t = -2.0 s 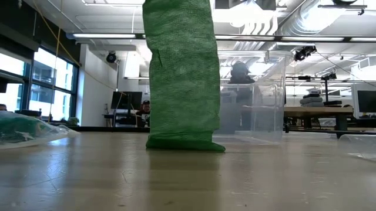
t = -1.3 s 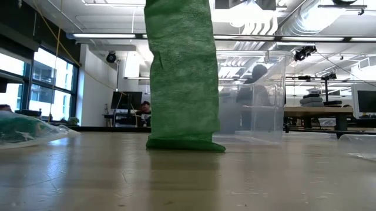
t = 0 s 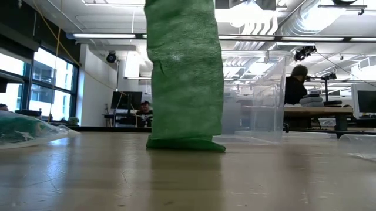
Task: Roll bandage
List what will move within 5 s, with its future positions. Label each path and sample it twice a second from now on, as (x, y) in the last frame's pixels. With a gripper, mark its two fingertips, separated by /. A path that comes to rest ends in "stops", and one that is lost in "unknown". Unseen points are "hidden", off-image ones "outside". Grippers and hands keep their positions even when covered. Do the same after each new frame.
green bandage: (185, 74) (202, 70) (258, 86) (261, 90) (264, 93) (261, 94) (256, 95) (251, 94) (244, 90) (238, 87) (233, 85)

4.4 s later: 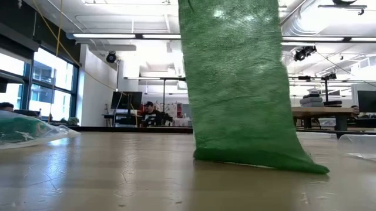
green bandage: (239, 87) (233, 84) (230, 86) (223, 85) (195, 85) (160, 85) (145, 83) (142, 83) (153, 81) (169, 81) (171, 79)

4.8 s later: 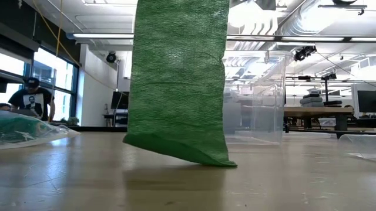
green bandage: (179, 80) (161, 77) (150, 75) (146, 74) (168, 73) (184, 74) (182, 74) (174, 70) (155, 67) (145, 69) (143, 71)

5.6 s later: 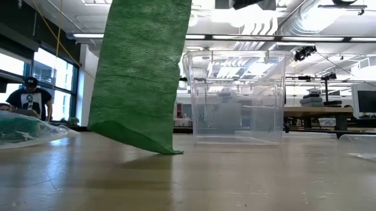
green bandage: (140, 73) (139, 73) (139, 73) (140, 73) (140, 73) (140, 73) (140, 73) (140, 73) (145, 72) (164, 73) (179, 64)
robot's right gripper: outside/(232, 8) outside outside outside outside outside outside outside outside outside outside

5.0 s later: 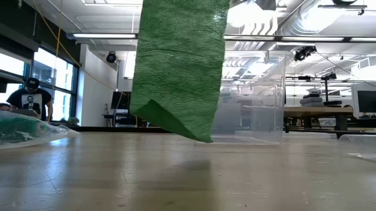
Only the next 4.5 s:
green bandage: (179, 64) (192, 64) (204, 62) (206, 61) (204, 61) (200, 62) (192, 58) (188, 51) (184, 43) (169, 34)

